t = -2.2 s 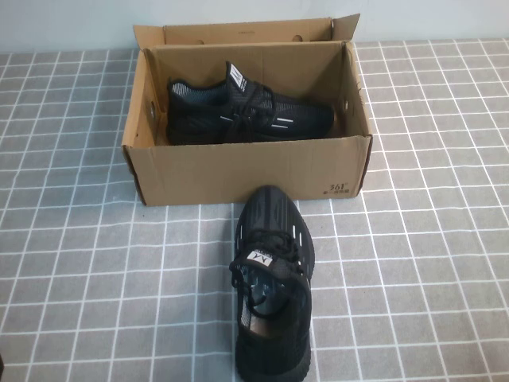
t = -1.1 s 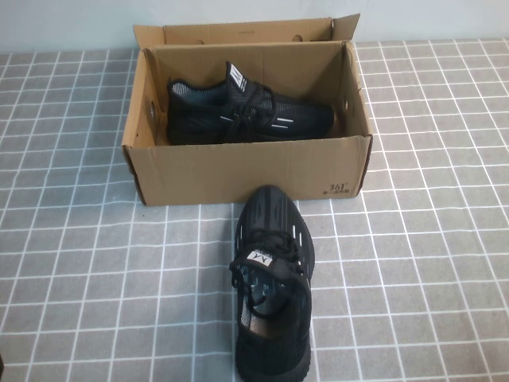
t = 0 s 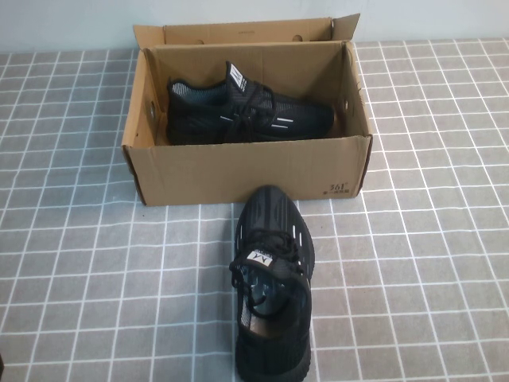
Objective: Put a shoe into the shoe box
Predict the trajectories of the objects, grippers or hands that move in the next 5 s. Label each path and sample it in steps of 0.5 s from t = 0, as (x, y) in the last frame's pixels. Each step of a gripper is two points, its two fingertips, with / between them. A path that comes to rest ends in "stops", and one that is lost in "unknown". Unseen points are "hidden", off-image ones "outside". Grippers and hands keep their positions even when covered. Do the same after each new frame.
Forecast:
black sneaker: (273, 286) (273, 286) (273, 286) (273, 286) (286, 274) (308, 253) (329, 233) (335, 233) (330, 247) (323, 225) (319, 207)
robot's left gripper: outside outside outside outside outside outside outside outside outside (7, 300)/(7, 300) (133, 210)/(133, 210)
robot's right gripper: outside (389, 279)/(389, 279) (261, 300)/(278, 261) (253, 277)/(268, 236) (261, 266)/(271, 234) (268, 253)/(268, 252) (311, 147)/(312, 146) (316, 135)/(317, 134) (314, 152)/(315, 151) (313, 140)/(313, 139) (323, 128)/(323, 128)

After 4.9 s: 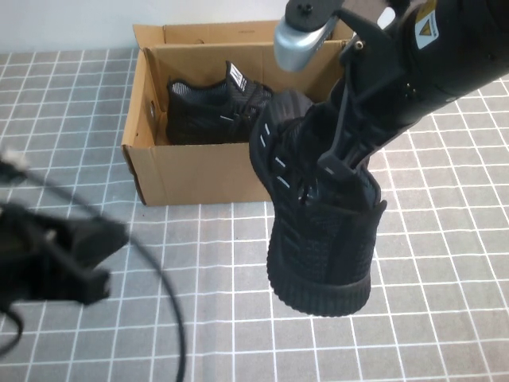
black sneaker: (317, 207) (331, 206) (346, 204) (346, 212) (351, 213) (358, 213) (347, 201) (320, 162) (283, 72) (264, 97) (257, 112)
robot's left gripper: (113, 229)/(113, 229) (207, 145)/(207, 145) (238, 119)/(238, 119) (282, 136)/(286, 151) (299, 147)/(299, 185) (324, 164)/(324, 197) (323, 182)/(323, 185) (302, 137)/(302, 138) (276, 51)/(276, 53) (259, 76)/(260, 77) (258, 94)/(258, 96)
robot's right gripper: (322, 131)/(322, 130) (353, 83)/(354, 82) (328, 135)/(328, 134) (323, 145)/(322, 143) (326, 150)/(325, 148) (322, 154)/(322, 153) (320, 147)/(319, 137) (423, 103)/(446, 69) outside outside outside

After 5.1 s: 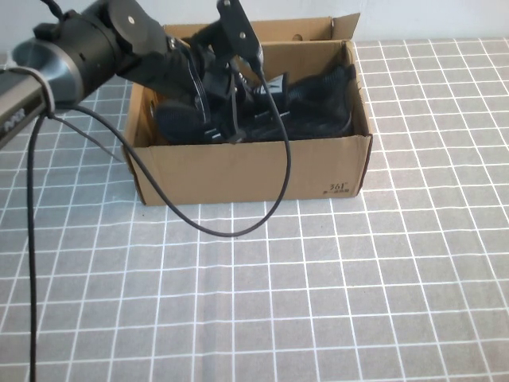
black sneaker: (256, 115) (257, 134) (265, 131) (267, 134) (267, 138) stops
robot's left gripper: (258, 102)/(259, 103) (261, 128)/(262, 129) (273, 124)/(273, 125) (276, 127)/(276, 129) (275, 138)/(276, 139) (275, 85)/(288, 113) (280, 9)/(297, 31) (273, 14)/(291, 33) (248, 67)/(269, 73) (240, 85)/(261, 88) (232, 69)/(254, 71)
robot's right gripper: outside outside outside outside (507, 226)/outside (507, 225)/(507, 225) (503, 215)/(503, 215) (499, 201)/(499, 201) (500, 215)/(501, 215) (500, 216)/(500, 216) (476, 222)/(476, 222)

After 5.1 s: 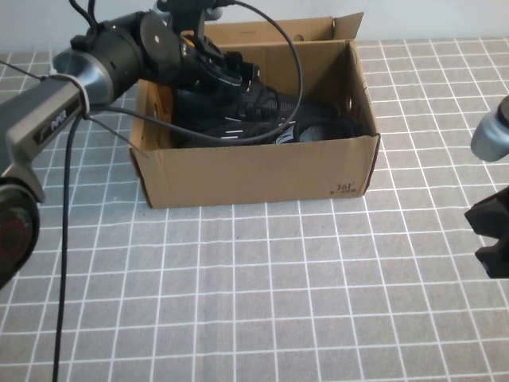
black sneaker: (248, 114) (248, 113) (248, 113) (249, 108) (252, 103) (252, 106) (252, 110) stops
robot's left gripper: (229, 76)/(251, 78) (235, 82)/(256, 81) (240, 78)/(251, 77) (257, 70)/(257, 70) (268, 54)/(268, 54) outside/(284, 4) (279, 60)/(297, 62) (287, 83)/(288, 83) (211, 24)/(211, 24) (70, 104)/(70, 104) outside
robot's right gripper: (474, 223)/(474, 223) (470, 217)/(470, 217) (466, 220)/(466, 220) (464, 221)/(464, 221) (459, 223)/(459, 223) (458, 226)/(458, 226) (457, 224)/(457, 224) (461, 245)/(461, 245) outside outside outside

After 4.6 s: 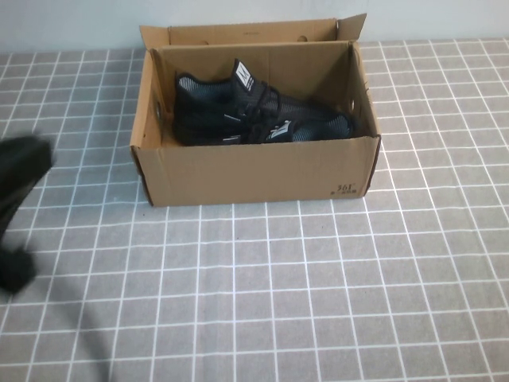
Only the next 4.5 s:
robot's left gripper: (41, 141)/(41, 141) (0, 298)/(0, 298) (59, 357)/(59, 357) (66, 379)/(66, 379) (66, 379)/(66, 379) (66, 379)/(66, 379) (66, 379)/(66, 379) (46, 360)/(46, 360) (22, 363)/(22, 363) (23, 365)/(23, 365)

